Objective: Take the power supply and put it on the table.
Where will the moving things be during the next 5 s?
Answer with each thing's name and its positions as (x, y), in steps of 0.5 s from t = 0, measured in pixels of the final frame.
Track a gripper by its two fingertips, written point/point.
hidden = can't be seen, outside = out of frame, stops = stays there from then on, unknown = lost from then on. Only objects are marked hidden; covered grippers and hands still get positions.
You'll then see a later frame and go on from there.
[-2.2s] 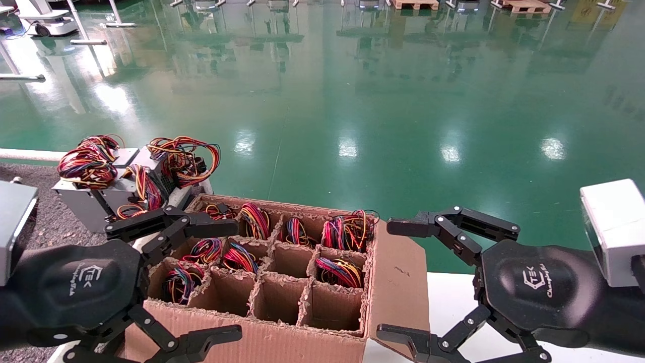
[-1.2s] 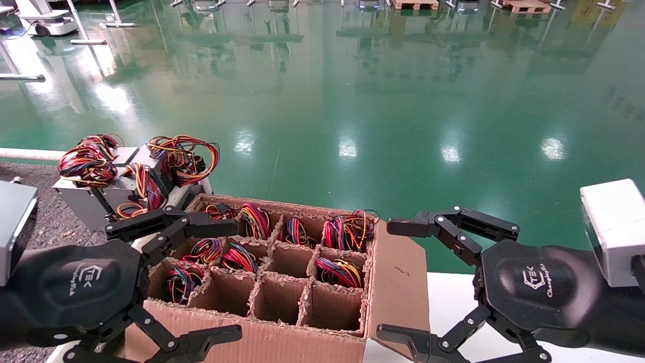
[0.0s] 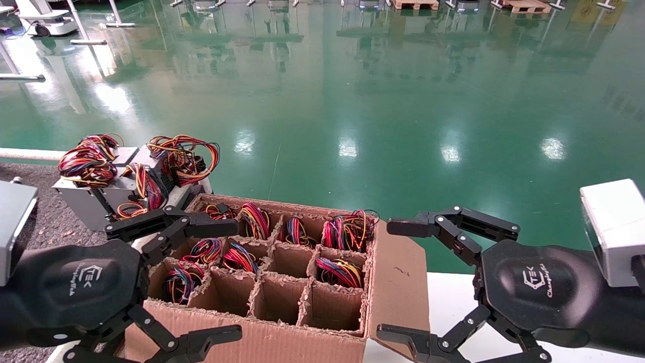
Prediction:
grey power supply with colored cables: (242, 268) (242, 268) (242, 268) (242, 268) (242, 268) (242, 268) (243, 268) (244, 267) (231, 230) (209, 168) (188, 105)
left gripper: (238, 227)/(241, 332) (233, 214)/(242, 306) (229, 201)/(242, 280) (229, 194)/(244, 262) (237, 196)/(246, 258) (245, 198)/(248, 253) (249, 214)/(249, 252) (251, 232)/(248, 251) outside outside outside
right gripper: (388, 227)/(378, 331) (380, 239)/(373, 313) (372, 251)/(367, 294) (368, 256)/(364, 286) (370, 249)/(365, 294) (372, 243)/(366, 302) (378, 237)/(370, 313) (385, 230)/(376, 325) (388, 227)/(378, 330) stops

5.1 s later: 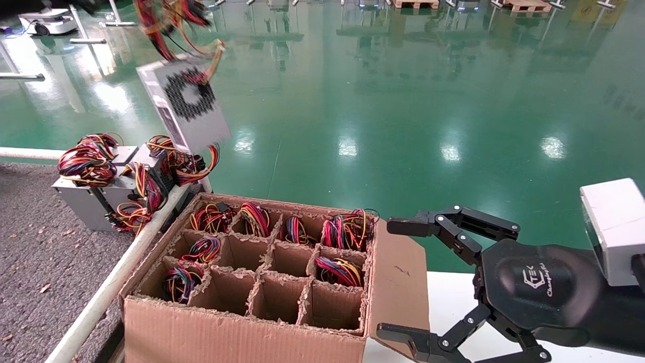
grey power supply with colored cables: (183, 93) (73, 61) (20, 106) (11, 127) (27, 144) (49, 159) (65, 171) (60, 176) (59, 184) (58, 189) (56, 190)
left gripper: outside outside outside outside outside outside (63, 97)/(65, 103) (49, 100)/(51, 106) (41, 106)/(44, 112) (33, 107)/(43, 116) (24, 103)/(49, 123)

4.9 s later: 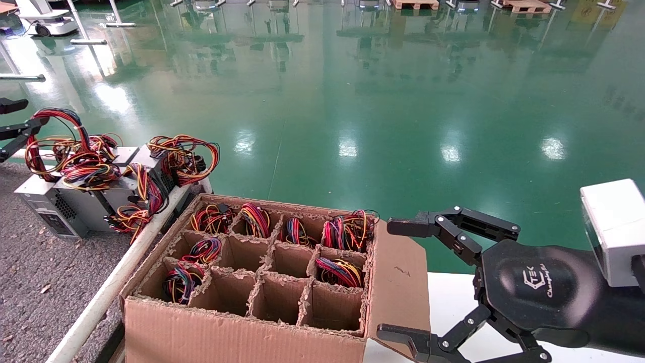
left gripper: (27, 103)/(48, 119) (16, 111)/(50, 129) (14, 131)/(45, 128) outside outside outside (141, 38)/(175, 79) (212, 173)/(226, 260) (240, 236)/(243, 346) (239, 232)/(242, 340) (237, 226)/(241, 331)

